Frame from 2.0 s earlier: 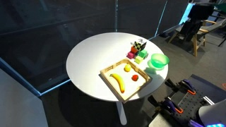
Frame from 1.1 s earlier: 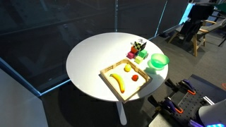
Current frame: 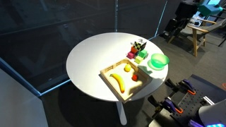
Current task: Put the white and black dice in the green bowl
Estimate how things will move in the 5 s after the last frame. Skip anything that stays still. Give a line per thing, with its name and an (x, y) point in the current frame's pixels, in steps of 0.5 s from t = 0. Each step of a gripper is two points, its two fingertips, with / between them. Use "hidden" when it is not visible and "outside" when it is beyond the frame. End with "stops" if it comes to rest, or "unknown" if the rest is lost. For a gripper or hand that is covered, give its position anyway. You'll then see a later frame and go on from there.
gripper: (175, 37)/(166, 40) (170, 32)/(160, 35) (165, 28)/(155, 32) (159, 26)/(151, 30) (156, 27)/(149, 31) (153, 30)/(146, 33) (153, 30)/(146, 33) (151, 33)/(144, 36) (147, 36)/(141, 39) (145, 37)/(139, 40) (145, 38)/(139, 42)

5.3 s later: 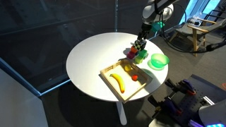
black and white patterned dice: (140, 45) (140, 45) (140, 45) (142, 45) (146, 46) (152, 48) (158, 51) (160, 53) (162, 55) (163, 56) (159, 60)
gripper: (144, 40)/(139, 43) (143, 42)/(139, 44) (142, 43)/(141, 44) (144, 43)/(143, 43) (148, 43)/(147, 44) (154, 46)/(152, 47) (160, 49)/(159, 49) (162, 51)/(161, 52) (164, 53)/(163, 53) (166, 52)/(163, 55) (168, 51)/(162, 54)

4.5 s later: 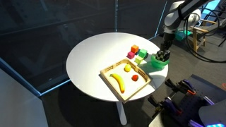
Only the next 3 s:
black and white patterned dice: (163, 56) (159, 60) stops
gripper: (166, 53)/(163, 55) (168, 51)/(162, 54) (165, 50)/(159, 53) (161, 45)/(154, 49) (160, 41)/(152, 45) (166, 39)/(159, 43) (170, 38)/(163, 42)

